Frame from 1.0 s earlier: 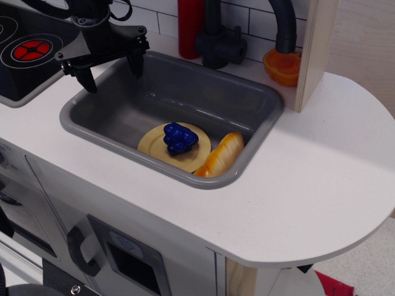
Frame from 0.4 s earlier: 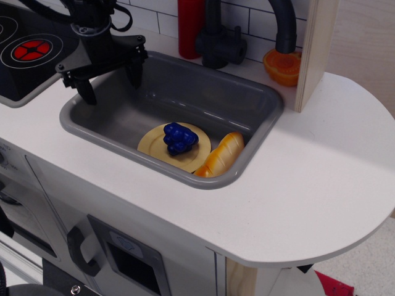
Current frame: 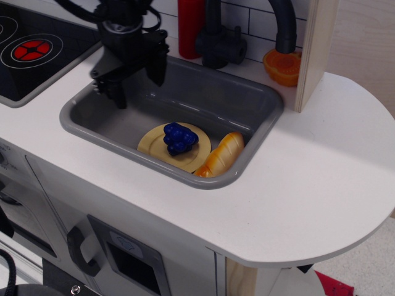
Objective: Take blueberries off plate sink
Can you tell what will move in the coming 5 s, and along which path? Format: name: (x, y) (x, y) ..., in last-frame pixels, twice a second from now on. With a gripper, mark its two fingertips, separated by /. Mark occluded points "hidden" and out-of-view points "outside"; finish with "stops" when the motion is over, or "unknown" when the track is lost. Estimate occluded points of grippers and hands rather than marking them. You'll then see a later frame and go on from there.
blue toy blueberry cluster: (180, 138) (180, 138) (180, 138) (180, 138) (181, 137) hidden (176, 115) (146, 96) (134, 89) (140, 100) (141, 104)
black robot gripper: (122, 108)/(159, 85) (153, 123)/(183, 96) (169, 147)/(197, 120) (175, 159)/(200, 131) (185, 160)/(204, 136) (191, 151)/(206, 132) (181, 136)/(197, 118) (152, 115)/(168, 96) (140, 105)/(156, 88) (136, 113)/(156, 91) (128, 119)/(151, 90)

